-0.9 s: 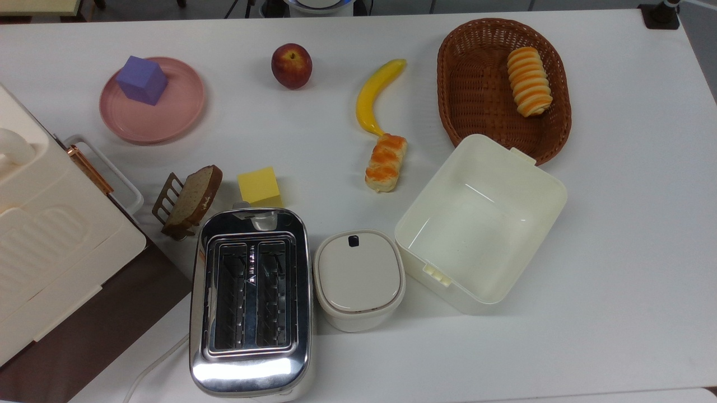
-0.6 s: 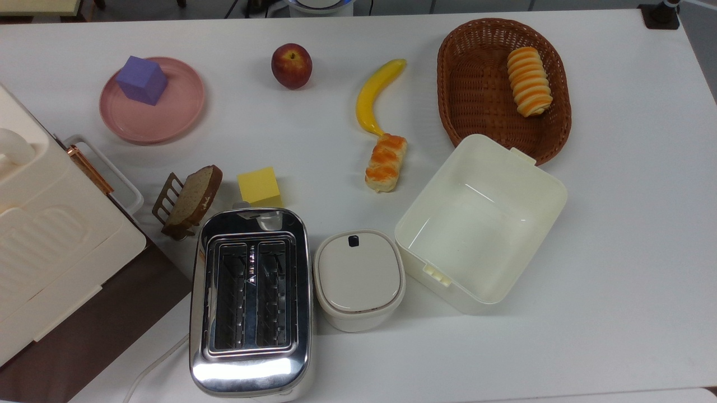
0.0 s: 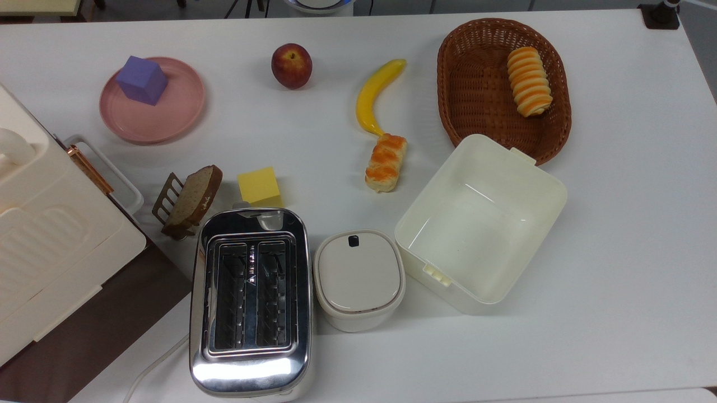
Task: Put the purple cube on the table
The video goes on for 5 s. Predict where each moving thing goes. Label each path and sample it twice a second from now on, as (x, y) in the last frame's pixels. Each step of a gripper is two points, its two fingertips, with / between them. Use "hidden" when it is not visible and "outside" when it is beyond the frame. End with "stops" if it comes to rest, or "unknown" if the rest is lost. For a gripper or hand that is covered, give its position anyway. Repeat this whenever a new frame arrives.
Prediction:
black two-finger gripper: (188, 0)/(261, 10) (176, 0)/(245, 16) (142, 0)/(203, 19) (131, 0)/(189, 21) (114, 5)/(169, 31) (101, 15)/(152, 42) (112, 42)/(164, 58) (101, 47)/(149, 62) (98, 59)/(145, 74) (100, 64)/(146, 79) (107, 69)/(151, 83)

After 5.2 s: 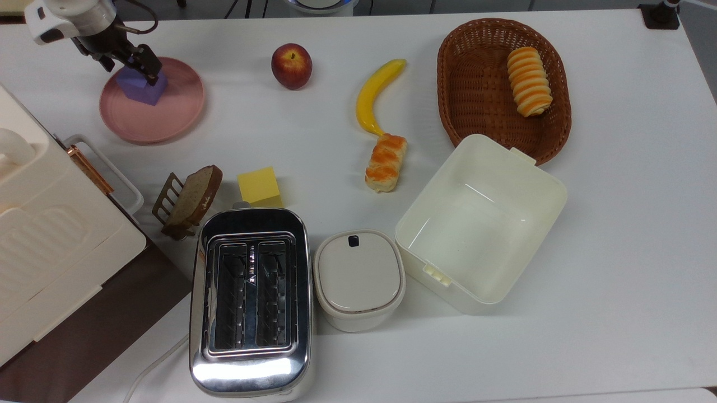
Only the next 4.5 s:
purple cube: (142, 81) (138, 82) (134, 83) (155, 92) (218, 92) (271, 102) (283, 120) stops
black two-finger gripper: (110, 71)/(152, 85) (115, 74)/(150, 88) (114, 74)/(146, 89) (133, 76)/(168, 95) (197, 77)/(232, 96) (248, 87)/(287, 102) (248, 94)/(303, 104) (235, 84)/(293, 97) (222, 26)/(289, 40) (222, 0)/(295, 13)

